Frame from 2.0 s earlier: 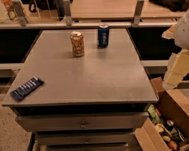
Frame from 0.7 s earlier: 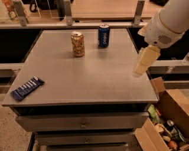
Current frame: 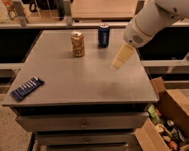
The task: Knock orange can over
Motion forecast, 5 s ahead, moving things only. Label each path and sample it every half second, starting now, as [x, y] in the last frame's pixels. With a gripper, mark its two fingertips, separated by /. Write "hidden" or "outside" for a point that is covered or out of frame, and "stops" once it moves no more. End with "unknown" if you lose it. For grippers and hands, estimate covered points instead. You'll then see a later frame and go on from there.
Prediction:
orange soda can: [78, 44] [78, 44] [78, 44] [78, 44] [78, 44] [78, 44] [78, 44] [78, 44] [77, 44] [73, 45] [70, 44]
robot gripper: [114, 68]/[123, 33] [102, 64]/[115, 34] [96, 61]/[110, 34] [90, 61]/[105, 34] [84, 61]/[100, 35] [77, 61]/[94, 35] [70, 60]/[87, 36] [65, 59]/[80, 36] [62, 58]/[75, 36] [62, 52]/[69, 39] [63, 48]/[67, 38]

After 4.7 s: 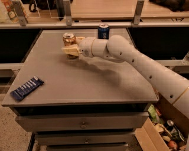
orange soda can: [71, 46] [70, 43] [73, 38] [76, 32] [81, 29] [87, 27] [93, 24] [96, 28] [93, 28] [90, 27] [88, 31]
robot gripper: [63, 50]/[67, 40] [64, 47]/[67, 37] [66, 42]/[69, 32] [70, 38]/[73, 27] [74, 35]/[77, 24] [82, 35]/[84, 22] [89, 33]/[89, 20] [92, 38]/[91, 24] [90, 37]/[88, 23] [88, 37]/[86, 23] [87, 40]/[83, 26]

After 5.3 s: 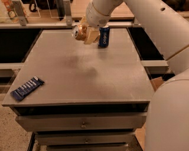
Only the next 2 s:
orange soda can: [86, 34] [86, 41] [86, 47] [86, 53] [87, 59]
robot gripper: [86, 43]/[82, 29] [87, 50]/[82, 36] [87, 57]/[82, 42] [88, 63]/[82, 48] [89, 69]/[83, 54]

